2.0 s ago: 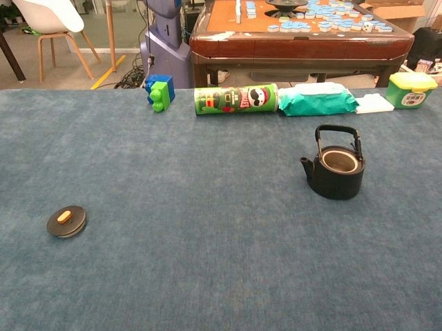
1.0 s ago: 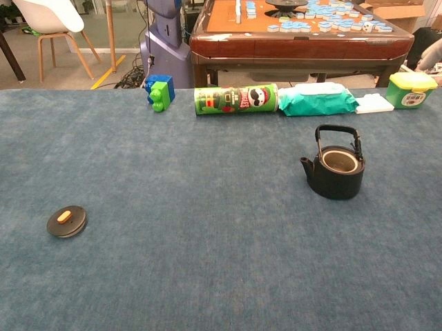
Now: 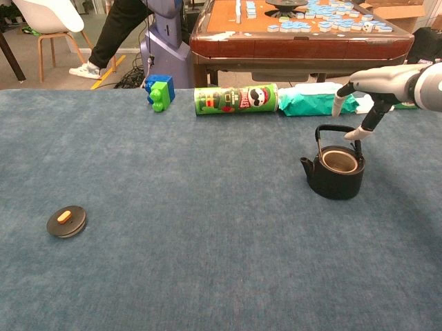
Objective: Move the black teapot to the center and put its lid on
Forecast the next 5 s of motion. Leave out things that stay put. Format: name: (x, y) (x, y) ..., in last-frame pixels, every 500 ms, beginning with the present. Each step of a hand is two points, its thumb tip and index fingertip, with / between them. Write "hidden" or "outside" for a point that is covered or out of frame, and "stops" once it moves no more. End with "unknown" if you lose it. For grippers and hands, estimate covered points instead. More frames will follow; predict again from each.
black teapot: (336, 169) (336, 169) (338, 174) (338, 159) (287, 149) (234, 146) (199, 153) (192, 162) (192, 165) (192, 165) (191, 169)
right robot hand: (346, 137)/(335, 115) (336, 143)/(331, 133) (335, 138)/(340, 133) (334, 122)/(344, 124) (284, 111)/(294, 112) (225, 111)/(233, 111) (188, 118)/(195, 121) (181, 128)/(188, 125) (183, 140)/(176, 100) (200, 131)/(186, 77) (262, 109)/(238, 45)

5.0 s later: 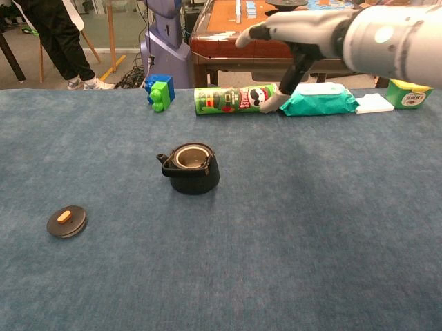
black lid with orange knob: (67, 221) (67, 221) (67, 221) (67, 221) (67, 221) (67, 221) (67, 221) (67, 216) (67, 188) (101, 139) (150, 132)
left robot hand: outside outside (6, 224)/(59, 170) (27, 236)/(75, 188) (49, 237)/(88, 197) (55, 238)/(90, 201) (55, 239)/(86, 205) (55, 233)/(83, 202) (56, 204)/(83, 174) (91, 154)/(115, 126) (142, 146)/(164, 119)
right robot hand: (262, 109)/(238, 45) (370, 74)/(390, 0) outside outside outside outside outside outside outside outside outside

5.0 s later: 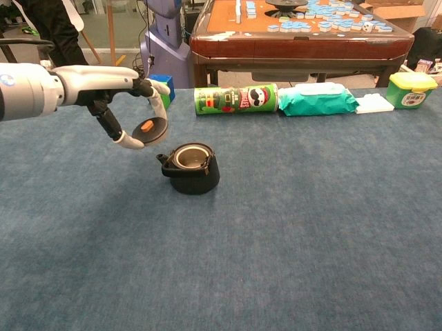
black lid with orange knob: (150, 132) (179, 141) (189, 148) (188, 150) (191, 152) stops
left robot hand: (142, 146)/(164, 119) (172, 155)/(192, 129) (182, 160)/(199, 136) (180, 161)/(199, 134) (182, 156)/(201, 127) (187, 145)/(195, 125) (195, 144)/(187, 136) (191, 133)/(185, 124) (115, 102)/(117, 82) (35, 94)/(41, 66) outside

